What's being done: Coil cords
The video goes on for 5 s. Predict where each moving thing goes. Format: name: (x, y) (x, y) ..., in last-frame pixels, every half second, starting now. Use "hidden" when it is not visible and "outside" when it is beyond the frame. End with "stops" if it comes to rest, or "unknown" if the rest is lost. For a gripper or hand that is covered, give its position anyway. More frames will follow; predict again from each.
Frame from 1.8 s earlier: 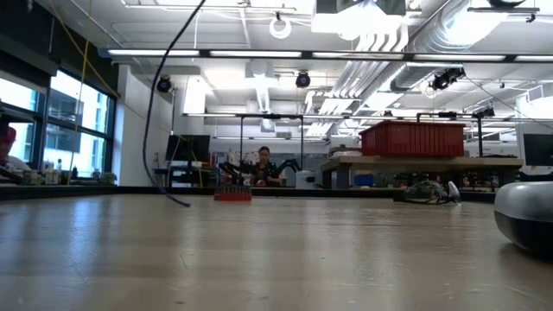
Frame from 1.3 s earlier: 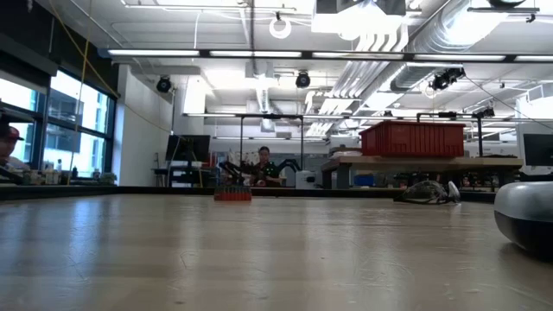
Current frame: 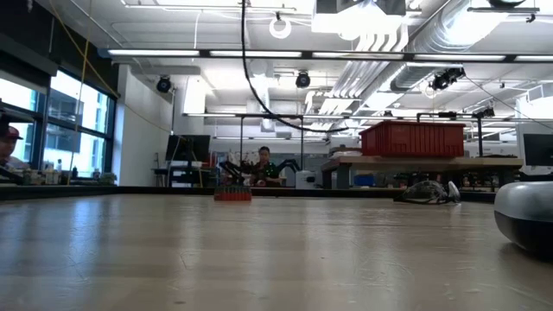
black cord: (263, 103) (217, 97) (200, 94) (220, 95) (219, 95) (234, 96) (260, 97) (264, 96) (308, 85) (306, 85) hidden

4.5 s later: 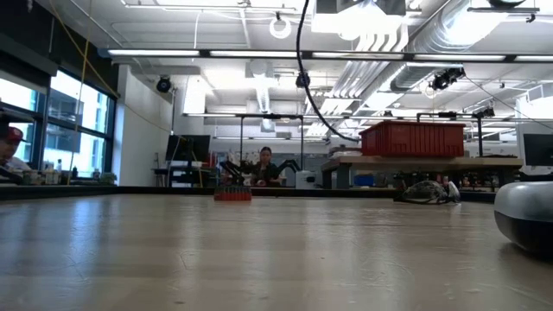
black cord: (306, 85) hidden hidden hidden hidden (294, 55) (293, 60) (293, 65) (292, 71) (286, 67) (268, 60)

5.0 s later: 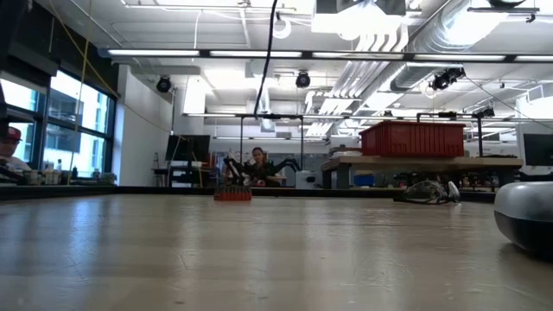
black cord: (268, 60) (260, 52) (251, 44) (258, 39) (260, 36) (265, 35) (275, 37) (286, 39) (292, 41) (300, 43) (276, 21)

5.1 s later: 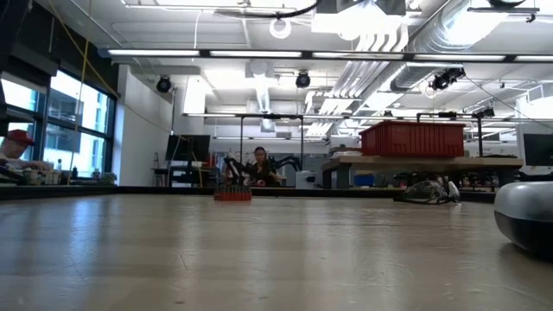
black cord: (270, 16) hidden hidden (315, 25) (297, 17) (356, 10) (378, 16) (358, 23) (319, 30) (337, 32) (335, 35)

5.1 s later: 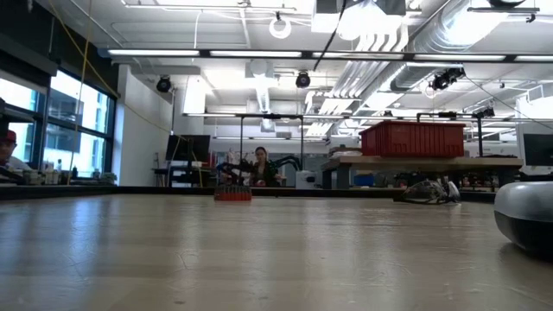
black cord: (334, 35) (323, 35) (313, 32) (281, 28) hidden hidden hidden hidden hidden hidden hidden

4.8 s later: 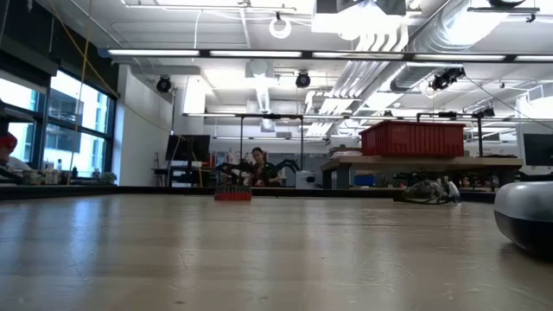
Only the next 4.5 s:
black cord: hidden hidden hidden hidden (240, 4) (245, 8) (254, 14) (262, 17) (271, 20) (265, 14)

